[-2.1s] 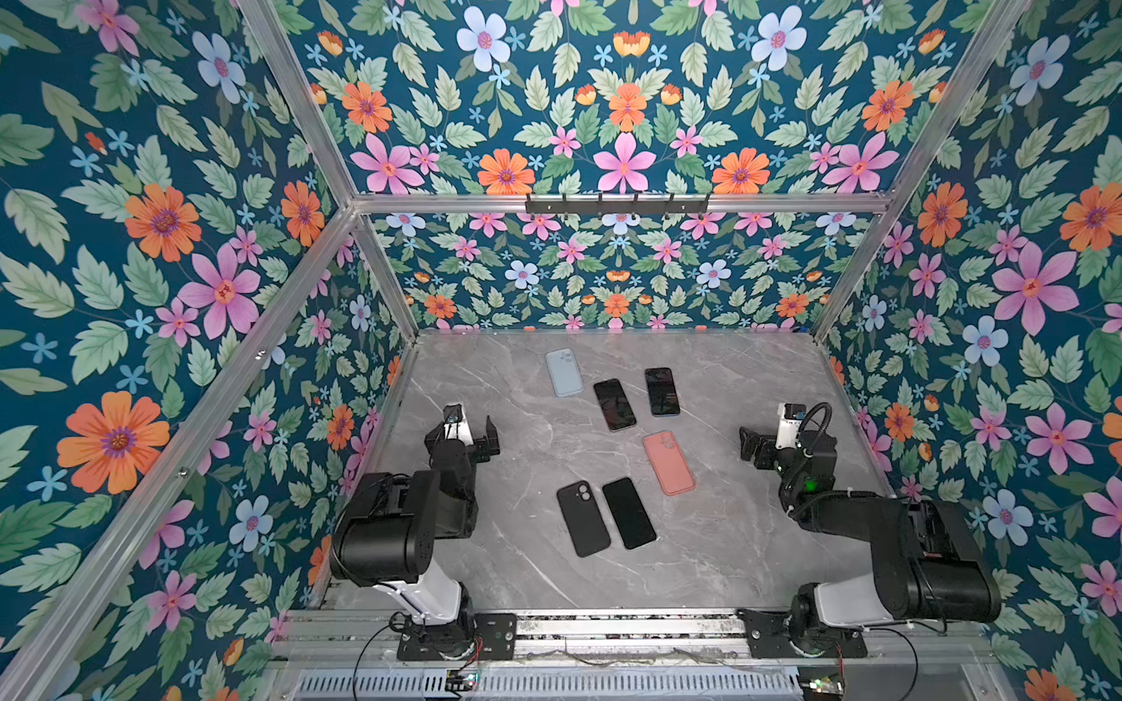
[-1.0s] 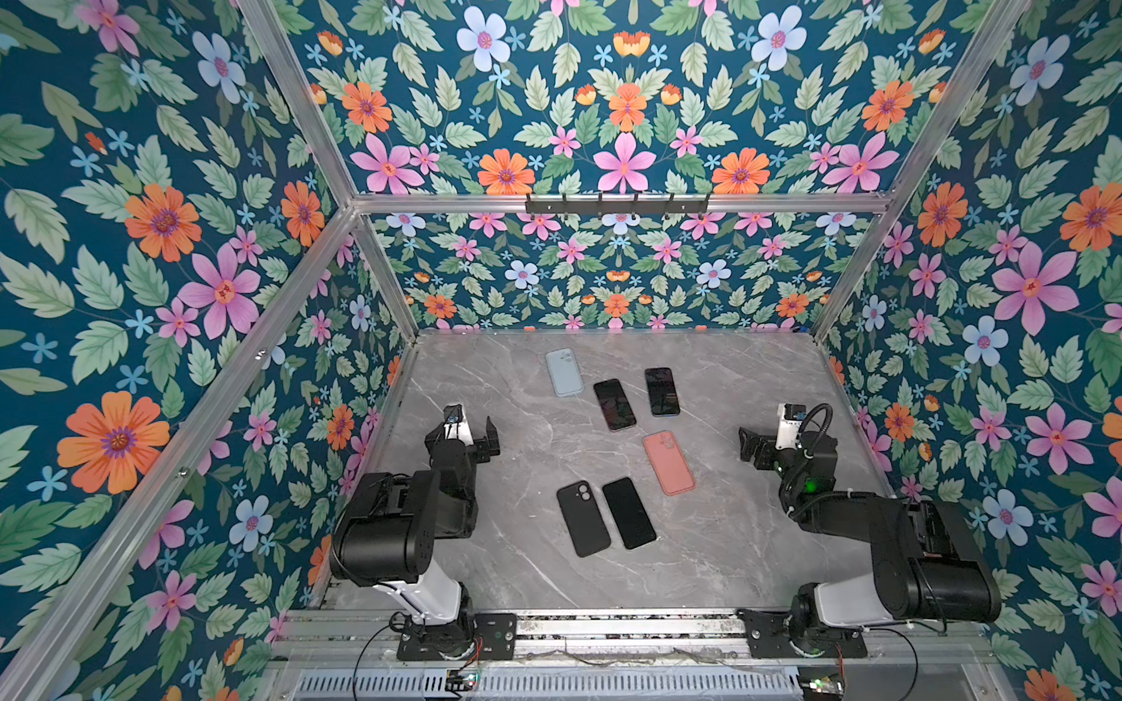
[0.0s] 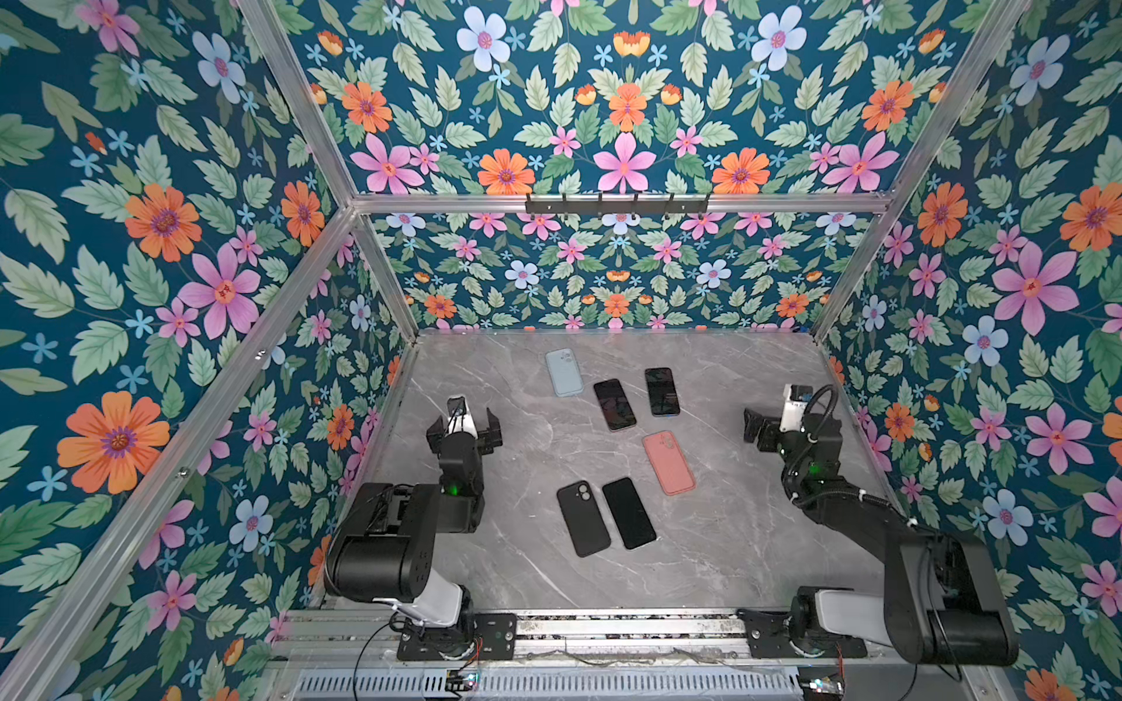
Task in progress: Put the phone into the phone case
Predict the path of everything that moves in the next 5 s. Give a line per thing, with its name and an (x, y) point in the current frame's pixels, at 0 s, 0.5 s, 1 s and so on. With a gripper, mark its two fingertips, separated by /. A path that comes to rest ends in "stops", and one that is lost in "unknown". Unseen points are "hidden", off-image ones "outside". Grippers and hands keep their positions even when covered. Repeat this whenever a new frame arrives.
light blue phone case: (564, 372) (564, 372) (564, 372) (564, 372) (563, 372) (559, 374) (551, 379) (546, 403) (547, 431) (554, 440) (558, 437)
robot's left gripper: (439, 418)/(482, 411) (463, 380)/(505, 368) (520, 384)/(545, 376) (539, 379)/(555, 373) (544, 377)/(552, 374) (543, 378)/(545, 378) (536, 381)/(536, 381) (531, 405)/(531, 405) (534, 440)/(534, 440) (540, 448)/(545, 446) (547, 442)/(556, 438)
robot's right gripper: (746, 411)/(787, 414) (703, 408)/(743, 411) (656, 415)/(693, 416) (629, 418)/(665, 416) (628, 421)/(664, 418) (632, 423)/(669, 422) (635, 423)/(673, 422) (628, 430)/(667, 426) (616, 439)/(654, 433) (614, 440)/(651, 433) (609, 435)/(645, 426)

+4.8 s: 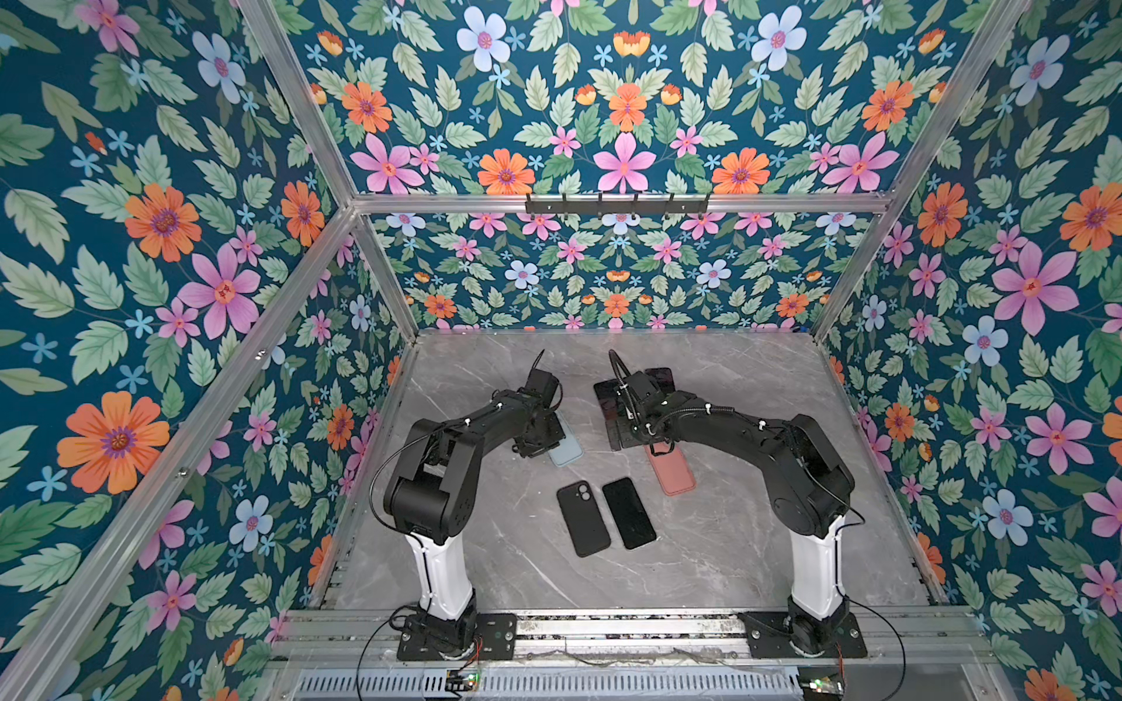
robot's left gripper: (545, 448)/(551, 444) (545, 431)/(565, 423) (550, 425)/(570, 418) (551, 424)/(569, 416) (563, 418)/(578, 410) (582, 405)/(595, 397) (587, 399)/(597, 391) (594, 399)/(600, 395) (597, 397)/(600, 395) (597, 394)/(599, 393) (595, 387)/(596, 385)
robot's right gripper: (613, 437)/(650, 430) (609, 422)/(645, 412) (603, 416)/(638, 408) (609, 414)/(636, 407) (609, 416)/(633, 411) (608, 422)/(631, 418) (607, 423)/(630, 419) (606, 424)/(628, 420) (606, 424)/(629, 421) (616, 419)/(648, 415) (630, 408)/(658, 417)

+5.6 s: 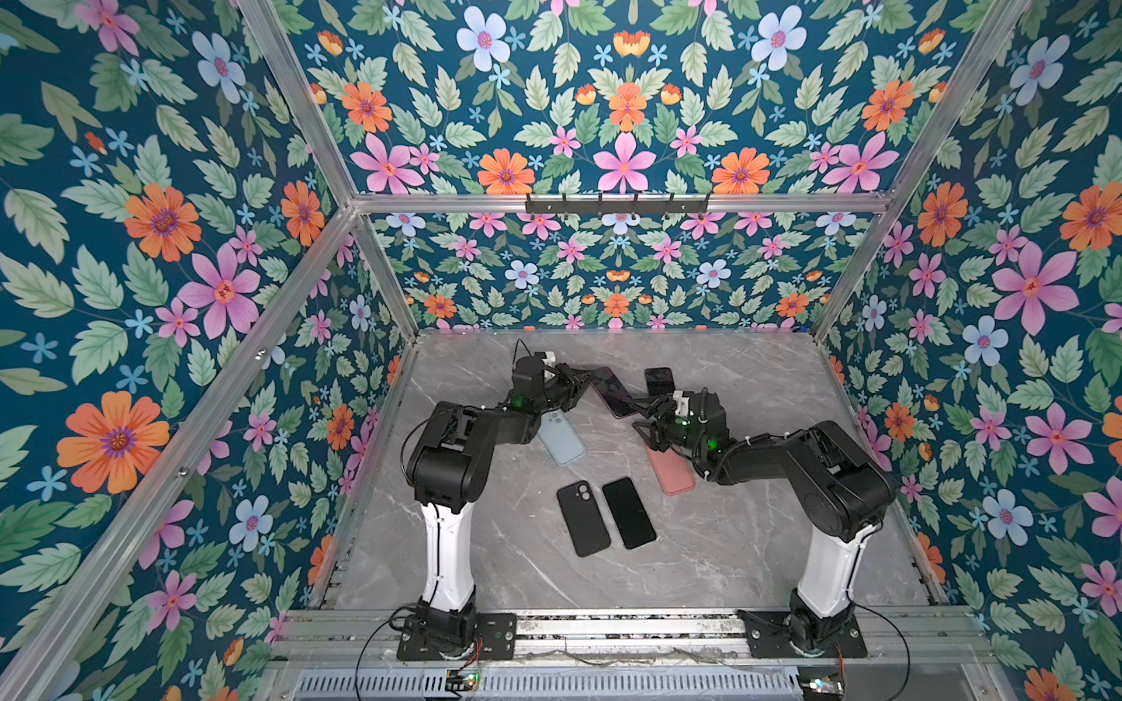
black smartphone: (614, 393) (614, 387) (614, 387) (614, 393) (608, 397) (609, 409) (610, 413) (609, 415) (602, 418) (594, 422) (586, 429)
robot's left gripper: (591, 373)/(592, 371) (590, 370)/(590, 368) (588, 371)/(588, 368) (566, 383)/(574, 371) (534, 396)/(549, 388) (525, 399)/(543, 396) (533, 412)/(548, 413) (533, 419)/(541, 420) (531, 432)/(537, 432) (527, 431)/(534, 430) (522, 426)/(535, 420)
robot's right gripper: (632, 400)/(634, 421) (629, 399)/(629, 407) (628, 399)/(628, 401) (630, 399)/(630, 402) (626, 398)/(626, 400) (628, 408)/(630, 410) (629, 413)/(630, 414) (627, 413)/(629, 415) (622, 416)/(623, 417) (615, 417)/(617, 418) (605, 431)/(606, 432)

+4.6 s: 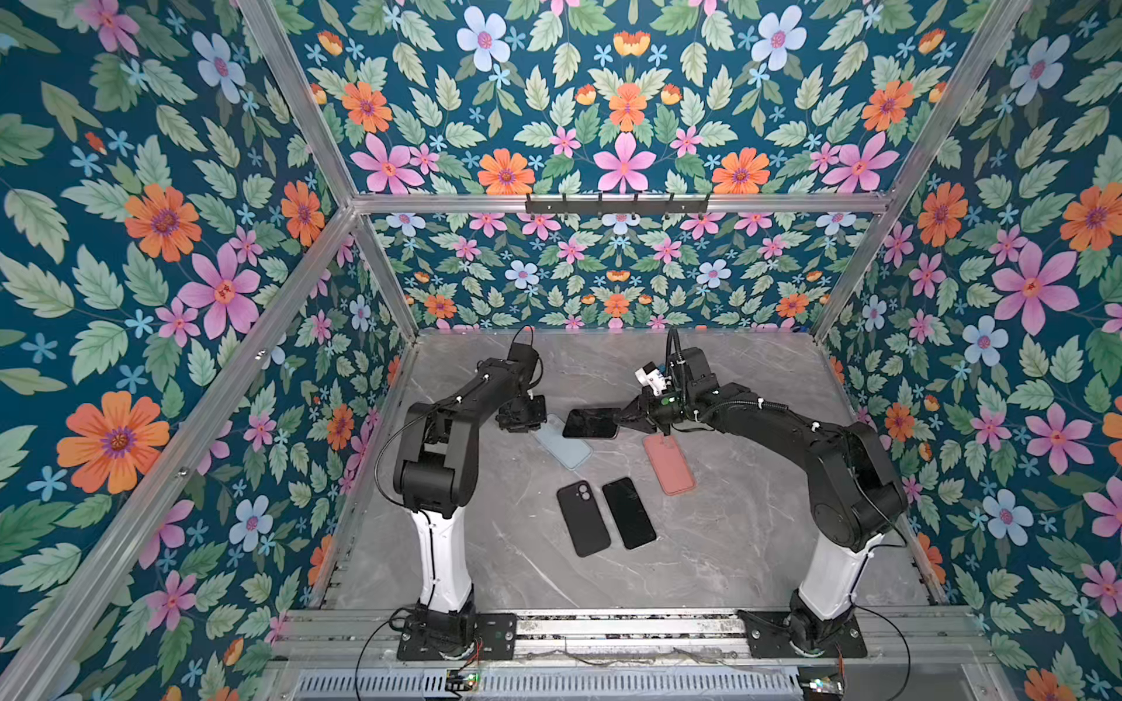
black smartphone: (593, 422) (585, 430) (580, 431) (577, 436) stops
robot's right gripper: (614, 418)/(616, 420) (602, 430)/(604, 432) (601, 429)/(602, 431) (599, 435)/(600, 437) (602, 438)/(603, 440) (601, 441)/(603, 442) (599, 445)/(600, 446) stops

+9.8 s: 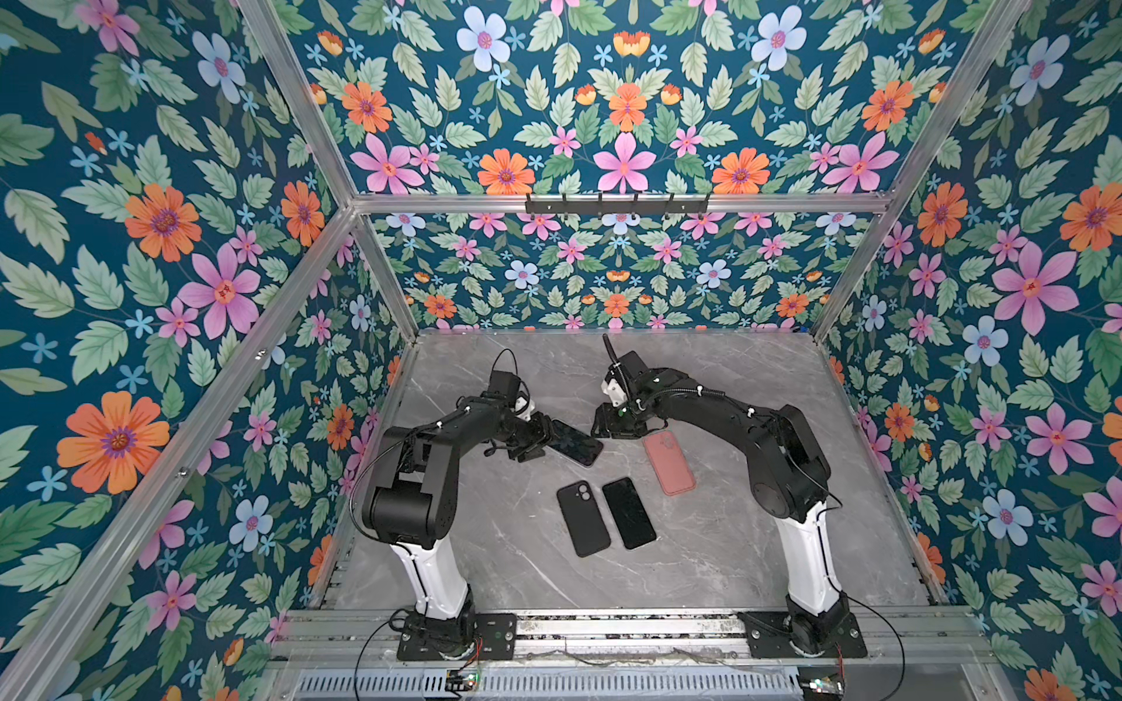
robot's left gripper: (544, 451)/(562, 440) (551, 448)/(566, 437) (562, 431)/(576, 422) (559, 451)/(571, 444) (568, 465)/(576, 460) stops
robot's right gripper: (593, 433)/(611, 434) (582, 438)/(599, 439) (587, 451)/(600, 453) (598, 446)/(613, 450) (596, 452)/(611, 457) (587, 455)/(603, 460) (586, 456)/(602, 461) (585, 457)/(600, 461) (584, 457)/(599, 461) (589, 453)/(606, 456) (594, 458)/(604, 460)

